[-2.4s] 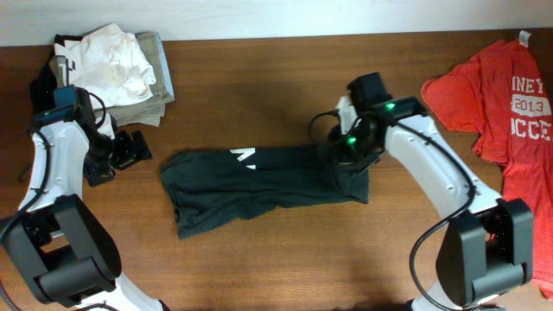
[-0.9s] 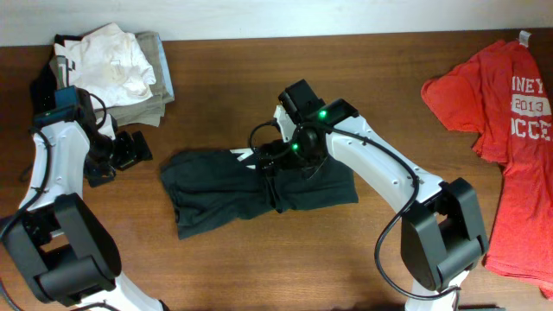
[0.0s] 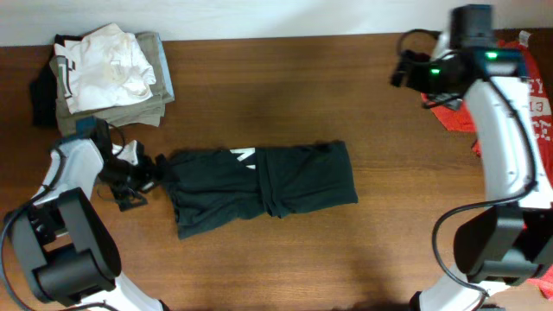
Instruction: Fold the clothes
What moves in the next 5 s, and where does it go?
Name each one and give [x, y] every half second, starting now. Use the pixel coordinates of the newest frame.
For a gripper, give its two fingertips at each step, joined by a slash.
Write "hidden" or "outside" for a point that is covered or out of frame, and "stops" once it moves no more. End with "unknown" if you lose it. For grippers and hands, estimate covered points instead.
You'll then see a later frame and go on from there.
dark T-shirt with white lettering: [254, 184] [243, 181] [233, 177] [232, 173] [245, 178] [253, 176] [251, 174] [256, 177] [263, 179] [271, 185] [284, 196]
robot's left gripper: [148, 198]/[177, 177] [191, 196]/[207, 186] [141, 151]/[142, 151] [228, 147]/[228, 147] [252, 170]/[256, 170] [281, 164]/[293, 165] [241, 142]/[265, 143] [280, 173]/[280, 173] [300, 201]/[302, 202] [277, 175]/[277, 175] [287, 149]/[287, 149]
robot's right gripper: [391, 77]/[429, 94] [452, 87]/[487, 113] stops

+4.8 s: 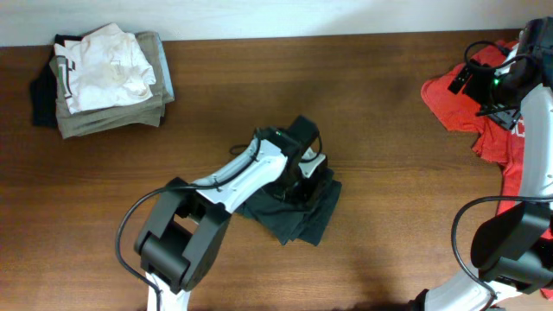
dark T-shirt with white lettering: [285, 196] [283, 195] [282, 194] [281, 190] [281, 190] [264, 149] [188, 73] [117, 52] [105, 63] stops
robot's left gripper: [308, 206]/[308, 206] [251, 187]/[252, 188] [255, 152]/[255, 152] [235, 117]/[256, 117] [235, 176]/[266, 178] [255, 158]/[256, 158] [163, 72]/[164, 72] [91, 53]/[93, 52] [37, 89]/[71, 72] [75, 52]/[75, 52] [118, 16]/[128, 14]

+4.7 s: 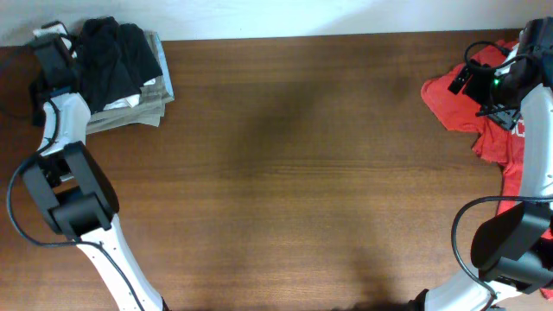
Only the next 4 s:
robot's left gripper: [75, 53]/[77, 53] [136, 54]/[145, 53] [133, 104]/[176, 95] [124, 220]/[178, 215] [85, 233]/[150, 230] [132, 194]/[183, 197] [140, 197]/[187, 199] stops
robot's right gripper: [452, 87]/[487, 113] [452, 87]/[487, 113] [452, 88]/[487, 114] [452, 87]/[487, 113] [452, 88]/[487, 114] [452, 88]/[487, 114] [452, 87]/[487, 113] [459, 87]/[496, 113] [413, 118]/[458, 128]

